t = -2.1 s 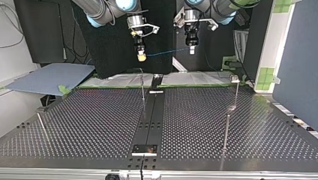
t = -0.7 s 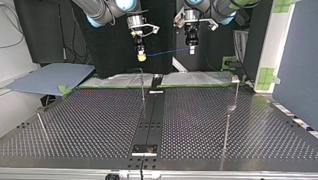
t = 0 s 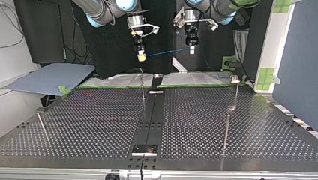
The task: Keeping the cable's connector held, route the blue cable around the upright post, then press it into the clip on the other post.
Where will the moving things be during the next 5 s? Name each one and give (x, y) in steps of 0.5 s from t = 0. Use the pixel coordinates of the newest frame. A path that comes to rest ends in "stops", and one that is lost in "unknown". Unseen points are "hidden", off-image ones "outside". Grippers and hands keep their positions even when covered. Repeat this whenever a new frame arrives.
robot's right gripper: (142, 57) (142, 57) (142, 57) (142, 57) (142, 57) (142, 57) (142, 57) (142, 57) (141, 57) (142, 50) (143, 54)

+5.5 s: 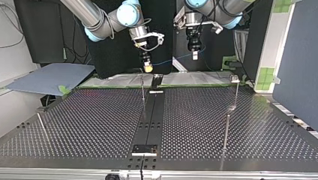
blue cable with connector: (186, 56) (189, 68) (191, 75) (197, 86) (205, 97) (211, 107) (214, 112) (215, 116) (217, 119) (214, 119) (210, 117)
robot's left gripper: (194, 57) (198, 71) (208, 79) (223, 92) (231, 106) (241, 115) (250, 133) (257, 142) (251, 140) (244, 133) (235, 129)
robot's right gripper: (148, 67) (146, 77) (144, 84) (144, 93) (149, 102) (149, 116) (158, 122) (160, 128) (159, 126) (160, 119) (159, 110)

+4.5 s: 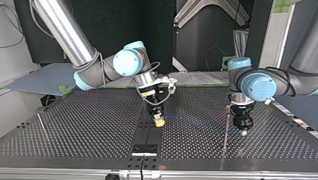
blue cable with connector: (214, 119) (210, 117) (208, 114) (206, 111) (205, 109) (204, 107) (202, 105) (201, 103) (200, 102) stops
robot's left gripper: (244, 133) (235, 129) (229, 124) stops
robot's right gripper: (160, 119) (159, 110) (159, 104) (157, 93) (156, 84) (155, 78) (153, 70) (149, 63) (143, 61) (139, 59) (136, 59)

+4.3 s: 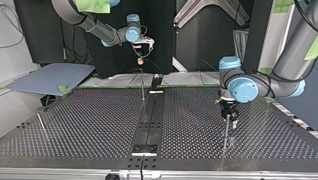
robot's left gripper: (230, 123) (230, 123) (230, 123) (230, 123) (229, 122) (226, 122) (231, 116) (236, 116) (238, 117) (234, 112) (235, 109)
robot's right gripper: (141, 60) (138, 59) (133, 59) (128, 63) stops

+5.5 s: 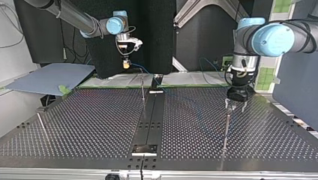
robot's left gripper: (235, 108) (239, 106) (249, 114) (249, 115) (236, 105) (236, 100) (247, 97) (248, 97) (233, 99) (212, 109) (200, 110)

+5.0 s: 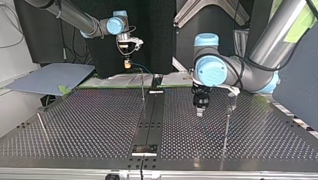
robot's left gripper: (200, 110) (202, 119) (206, 122) (205, 119) (203, 116) (200, 109) (195, 102) (190, 99) (183, 96) (176, 93) (167, 82)

